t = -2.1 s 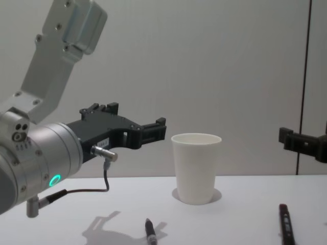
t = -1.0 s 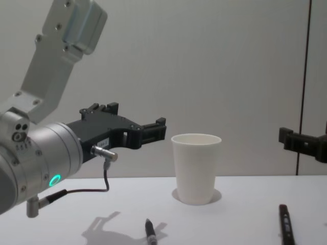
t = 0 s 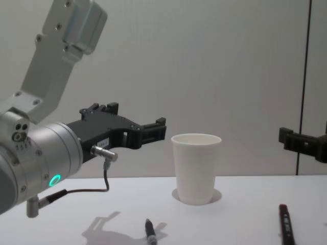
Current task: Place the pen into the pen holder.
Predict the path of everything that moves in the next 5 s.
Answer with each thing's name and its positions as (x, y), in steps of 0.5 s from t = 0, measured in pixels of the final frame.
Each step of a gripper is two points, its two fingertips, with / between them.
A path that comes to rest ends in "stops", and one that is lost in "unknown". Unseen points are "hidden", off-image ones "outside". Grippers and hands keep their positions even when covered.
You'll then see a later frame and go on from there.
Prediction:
right gripper: (283, 135)/(326, 127) (283, 135)/(326, 127) (283, 141)/(326, 132) (287, 151)/(326, 142) (286, 165)/(325, 155) (278, 181)/(323, 171) (267, 202)/(310, 191) (261, 213)/(303, 201) (258, 217)/(300, 204) (257, 221)/(299, 207) (258, 226)/(301, 212)

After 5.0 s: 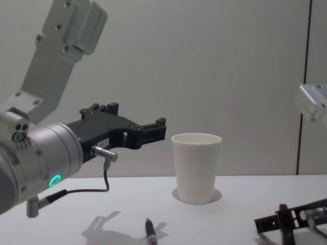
black marker with red ends: (287, 227) (287, 227) (286, 228) (288, 229) (289, 224) (294, 200) (285, 149) (249, 101) (213, 53) (200, 50) (199, 68)
right gripper: (258, 226)/(301, 212) (263, 226)/(298, 214) (273, 224)/(288, 218) (276, 223)/(285, 218) (276, 217)/(286, 213) (278, 190)/(288, 187) (271, 142)/(281, 138) (237, 96)/(247, 92) (203, 50)/(214, 45) (190, 46)/(201, 41) (189, 65)/(200, 59)

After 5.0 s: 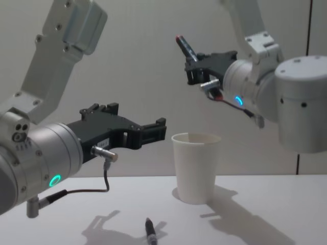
black marker with red ends: (199, 68) (194, 85) (192, 97) (189, 105) (187, 110) (185, 137) (185, 154) stops
right gripper: (189, 65)/(200, 59) (184, 82)/(195, 77) (182, 93)/(194, 88) (180, 101)/(191, 96) (178, 106)/(189, 101) (169, 109)/(196, 99) (166, 105)/(204, 92) (182, 88)/(223, 76) (213, 66)/(256, 55) (236, 110)/(275, 95) (253, 148)/(289, 129)

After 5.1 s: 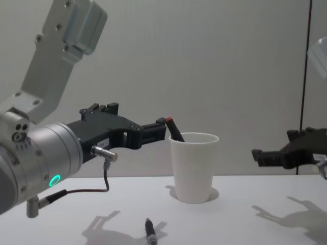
left gripper: (113, 108)/(161, 124) (113, 108)/(161, 124) (117, 115)/(164, 131) (126, 137)/(174, 151) (137, 162)/(185, 173) (136, 184)/(185, 197) (132, 207)/(181, 223) (127, 214)/(177, 231) (121, 220)/(170, 237) stops
right gripper: (256, 155)/(292, 136) (261, 165)/(296, 145) (262, 168)/(298, 148) stops

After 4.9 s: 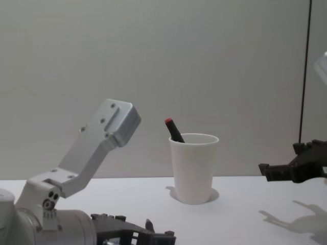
black pen with silver tip: (152, 240) (152, 240) (146, 241) (137, 242) (131, 243) (127, 233) (118, 196) (113, 143) (119, 98) (147, 93) (169, 93)
left gripper: (121, 222)/(170, 238) (128, 223)/(168, 236) (134, 225)/(160, 234) (138, 228)/(151, 232) (139, 228)/(148, 231) (136, 216)/(145, 219) (128, 176)/(137, 179) (119, 119)/(129, 122) (121, 73)/(131, 76) (145, 69)/(155, 72) (168, 70)/(178, 72)

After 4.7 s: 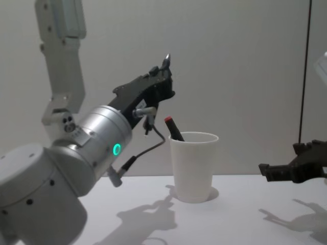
black pen with silver tip: (158, 94) (177, 91) (190, 92) (199, 93) (200, 94) stops
left gripper: (156, 71)/(166, 73) (175, 69)/(186, 71) (190, 69)/(200, 72) (201, 70)/(210, 73) (202, 71)/(212, 74) stops
right gripper: (263, 169)/(298, 149) (263, 169)/(298, 149) (263, 168)/(297, 148) (261, 161)/(295, 143) (257, 134)/(285, 126) (252, 108)/(275, 108) (270, 74)/(285, 83) (279, 66)/(291, 81) (256, 75)/(266, 97) (237, 78)/(246, 104) (234, 73)/(240, 100)

